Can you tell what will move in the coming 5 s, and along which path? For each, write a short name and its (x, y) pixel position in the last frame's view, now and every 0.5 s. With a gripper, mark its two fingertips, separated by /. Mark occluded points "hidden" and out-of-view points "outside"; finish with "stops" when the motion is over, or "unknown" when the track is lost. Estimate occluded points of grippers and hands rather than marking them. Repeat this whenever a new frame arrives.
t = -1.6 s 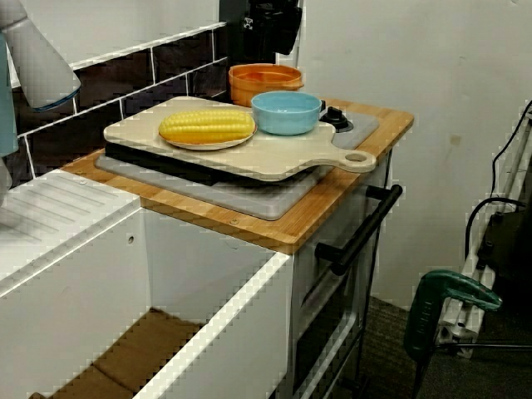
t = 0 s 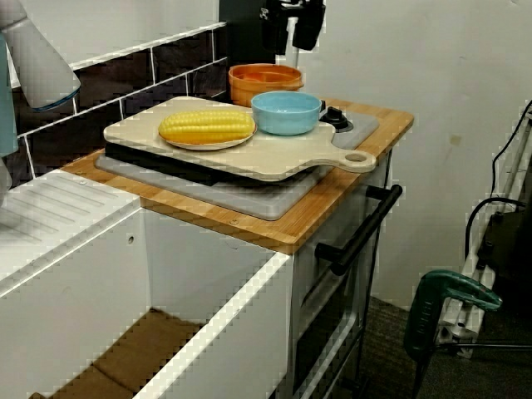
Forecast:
light blue bowl: (287, 112) (287, 112) (287, 112) (287, 112) (288, 113) (288, 113) (288, 113) (289, 115) (289, 119) (290, 123) (290, 125)
black robot gripper: (274, 52)/(304, 48) (294, 67)/(324, 64) (314, 82)/(344, 79) (318, 92)/(345, 89) (310, 98)/(332, 95) (303, 104)/(319, 100) (299, 101)/(310, 97) (296, 96)/(306, 92) (290, 98)/(300, 95) (284, 101)/(294, 97) (279, 100)/(291, 97)

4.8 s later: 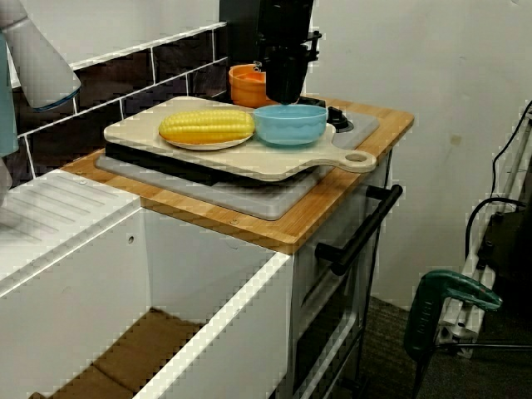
black robot gripper: (280, 102)/(290, 99) (277, 98)/(292, 93) (274, 93)/(293, 87) (272, 89)/(295, 81) (273, 94)/(294, 84) (277, 99)/(295, 89) (284, 102)/(302, 91) (286, 108)/(303, 97) (285, 116)/(300, 104) (284, 123)/(297, 111) (281, 124)/(290, 116)

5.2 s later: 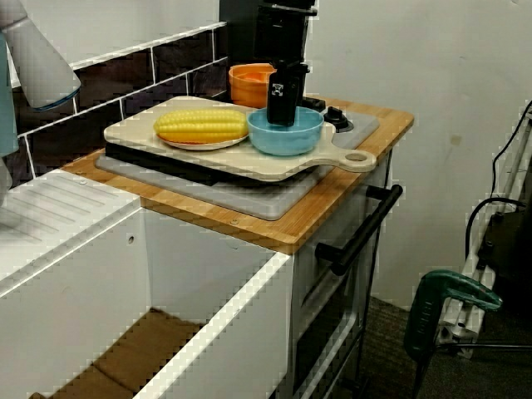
light blue bowl: (285, 131) (271, 113) (257, 96) (247, 86) (238, 82) (226, 82) (213, 86) (203, 89) (201, 89) (199, 90) (191, 96)
black robot gripper: (280, 125)/(288, 118) (271, 107)/(279, 101) (262, 89)/(270, 83) (253, 79)/(261, 74) (245, 76)/(252, 71) (233, 77)/(240, 72) (220, 80)/(227, 75) (209, 84)/(216, 79) (207, 87)/(217, 81) (205, 88)/(218, 81) (206, 81)/(220, 72)

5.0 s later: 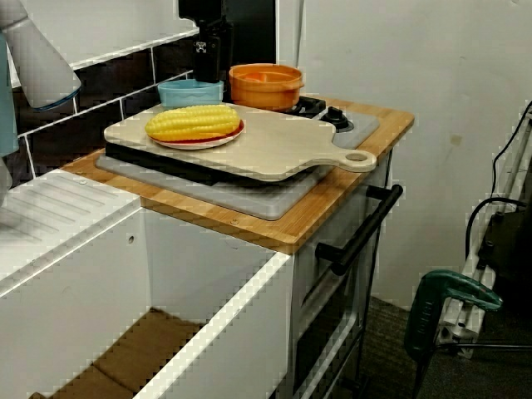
black robot gripper: (206, 81)/(220, 72) (209, 81)/(223, 71) (212, 80)/(226, 70) (215, 80)/(229, 70) (215, 85)/(229, 74) (215, 90)/(227, 79) (209, 94)/(221, 83) (203, 99)/(214, 88) (196, 111)/(209, 98) (195, 118)/(207, 106) (193, 126)/(205, 113)

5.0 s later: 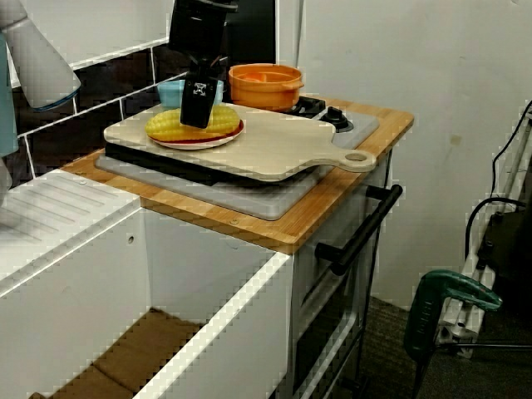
yellow corn cob: (193, 123) (194, 123) (194, 116) (193, 100) (192, 84) (192, 69) (196, 59) (200, 59) (202, 63) (201, 64) (207, 74)
black robot gripper: (193, 126)/(205, 113) (194, 129)/(205, 116) (194, 124)/(204, 111) (192, 108)/(202, 96) (191, 92)/(200, 81) (190, 77)/(199, 67) (193, 66)/(202, 57) (197, 66)/(206, 57) (199, 69)/(208, 60) (197, 70)/(206, 61) (204, 81)/(213, 72)

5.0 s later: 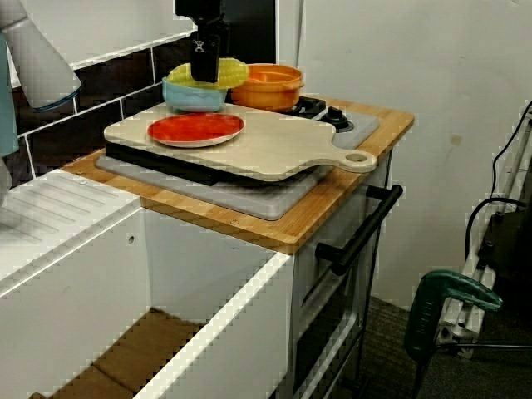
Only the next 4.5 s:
black robot gripper: (204, 81)/(213, 72) (204, 82)/(215, 72) (204, 83)/(218, 73) (205, 81)/(219, 71) (207, 76)/(221, 66) (209, 71)/(223, 62) (213, 62)/(229, 54) (217, 53)/(234, 46) (221, 47)/(240, 41) (226, 47)/(247, 40)

